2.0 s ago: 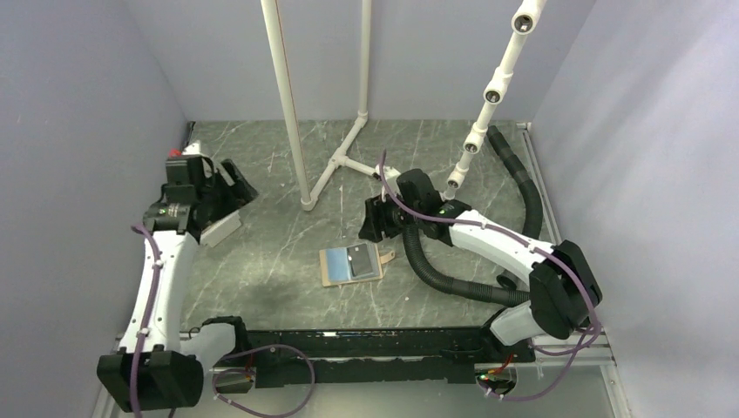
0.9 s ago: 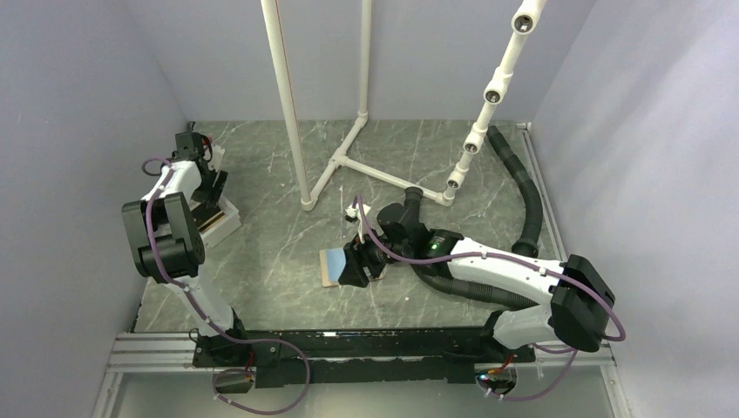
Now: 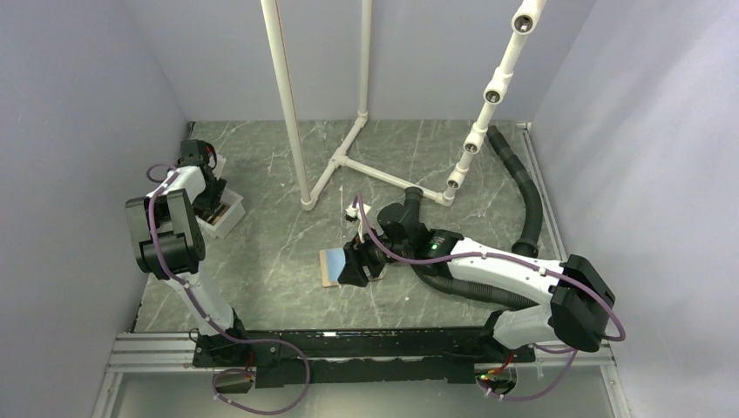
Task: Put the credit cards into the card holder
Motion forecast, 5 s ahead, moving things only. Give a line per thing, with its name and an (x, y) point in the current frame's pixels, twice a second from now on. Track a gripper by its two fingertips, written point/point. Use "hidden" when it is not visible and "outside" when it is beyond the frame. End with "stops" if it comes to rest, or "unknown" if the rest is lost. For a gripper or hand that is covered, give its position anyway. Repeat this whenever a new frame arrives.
robot's left gripper: (180, 205)/(203, 213) (174, 202)/(196, 208) (179, 203)/(204, 210) (179, 202)/(201, 209) (185, 203)/(193, 205) (190, 205)/(190, 205) (190, 203)/(190, 203) (181, 182)/(196, 180) (181, 200)/(206, 203) (184, 198)/(205, 203) (183, 199)/(197, 203)
robot's right gripper: (339, 280)/(348, 266) (339, 280)/(348, 266) (339, 279)/(349, 265) (339, 279)/(348, 265) (339, 279)/(348, 265) (339, 279)/(349, 265) (339, 279)/(349, 265) (345, 268)/(356, 258) stops

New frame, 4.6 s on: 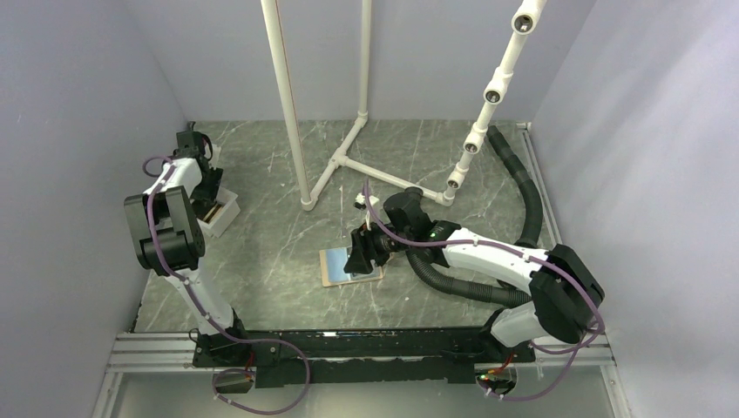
black credit card: (201, 206) (199, 205) (197, 202) (195, 192) (242, 202) (297, 220) (310, 222) (331, 237) (358, 260) (357, 266) (353, 266)
robot's left gripper: (184, 199)/(205, 203) (185, 200)/(193, 202) (189, 201)/(189, 201) (187, 194)/(187, 194) (209, 183)/(209, 183) (290, 224)/(290, 224) (300, 222)/(300, 222) (311, 237)/(314, 234) (338, 261)/(338, 261) (338, 267)/(338, 267) (337, 268)/(337, 268)
robot's right gripper: (345, 269)/(355, 259) (344, 269)/(354, 259) (344, 271)/(354, 261) (344, 271)/(354, 261) (347, 262)/(358, 253) (322, 249)/(331, 248) (321, 232)/(324, 235) (332, 235)/(332, 235) (368, 269)/(368, 269) (364, 268)/(364, 268) (359, 267)/(359, 267)

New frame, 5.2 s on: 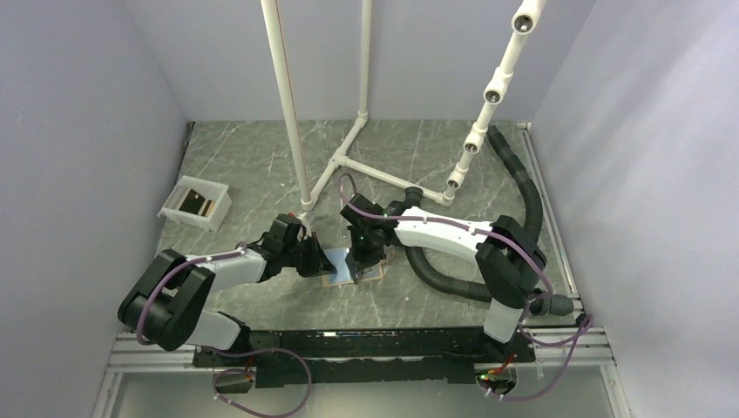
robot's left gripper: (335, 270)/(335, 270) (335, 270)/(335, 270) (335, 270)/(335, 270) (320, 271)/(328, 269) (329, 270)/(329, 270) (324, 272)/(329, 270) (330, 270)/(333, 269) (334, 269)/(336, 267) stops
robot's right gripper: (358, 267)/(358, 267) (358, 267)/(358, 267) (356, 263)/(356, 263) (353, 261)/(362, 260) (351, 262)/(353, 261) (345, 264)/(356, 259) (343, 263)/(353, 258) (347, 267)/(353, 265) (343, 279)/(359, 268) (342, 281)/(357, 264) (344, 273)/(354, 262)

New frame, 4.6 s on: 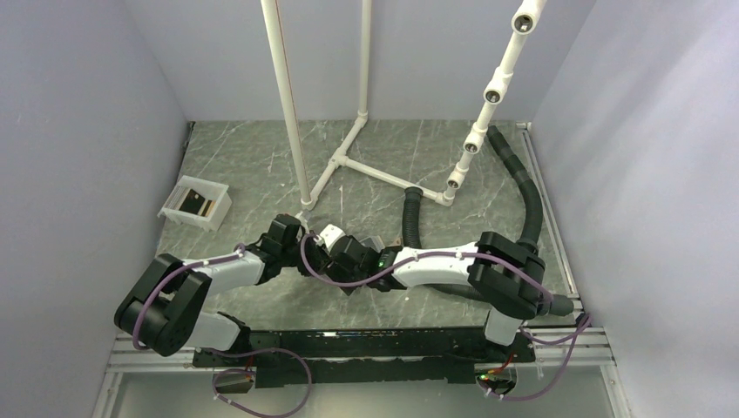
robot's left gripper: (338, 267)/(338, 267) (335, 269)/(336, 268) (335, 261)/(339, 258) (283, 239)/(302, 228) (231, 226)/(252, 210) (197, 214)/(220, 196) (188, 206)/(212, 197) (167, 205)/(196, 204) (169, 201)/(186, 201) (176, 200)/(179, 200) (177, 197)/(177, 197)
robot's right gripper: (342, 280)/(356, 263) (344, 270)/(353, 262) (355, 264)/(362, 259) (382, 255)/(393, 250) (360, 250)/(373, 241) (369, 252)/(371, 251) (368, 256)/(370, 255) stops

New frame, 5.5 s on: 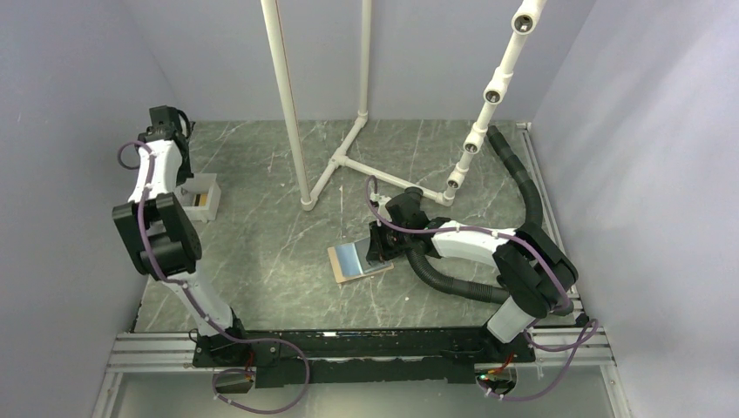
black credit card: (185, 176) (228, 192) (311, 222) (335, 219) (352, 238) (369, 256) (371, 261) (366, 257) (363, 254) stops
robot's left gripper: (173, 186)/(173, 186) (220, 190)/(220, 190) (302, 226)/(302, 226) (325, 222)/(325, 222) (335, 229)/(338, 226) (353, 262)/(353, 262) (348, 265)/(348, 265) stops
robot's right gripper: (367, 258)/(368, 258) (368, 248)/(373, 245) (338, 229)/(350, 226) (344, 218)/(347, 219) (365, 224)/(365, 224) (379, 257)/(379, 257) (372, 257)/(372, 258) (368, 256)/(368, 256) (363, 251)/(363, 251) stops

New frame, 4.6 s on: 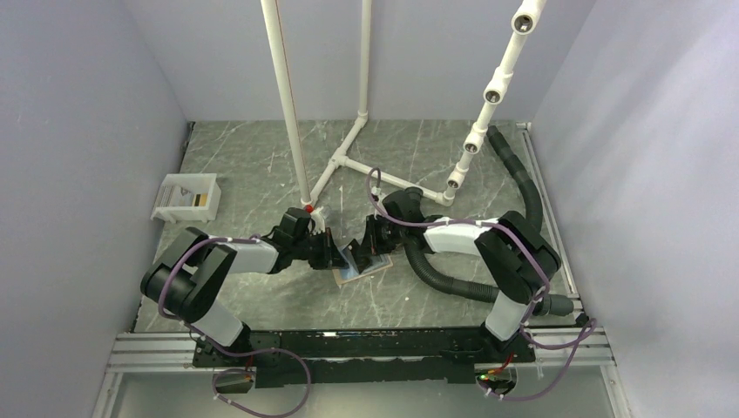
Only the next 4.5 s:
robot's left gripper: (348, 265)/(348, 265) (347, 266)/(347, 266) (347, 266)/(347, 266) (339, 267)/(343, 266) (322, 277)/(325, 276) (331, 275)/(332, 275) (330, 274)/(331, 274) (334, 270)/(335, 270) (331, 271)/(336, 269) (329, 277)/(338, 269)
robot's right gripper: (358, 254)/(358, 254) (358, 253)/(358, 253) (359, 254)/(359, 254) (354, 258)/(364, 256) (366, 259)/(368, 259) (357, 263)/(358, 262) (357, 262)/(367, 259) (350, 260)/(360, 255) (351, 261)/(362, 255) (371, 244)/(376, 242)

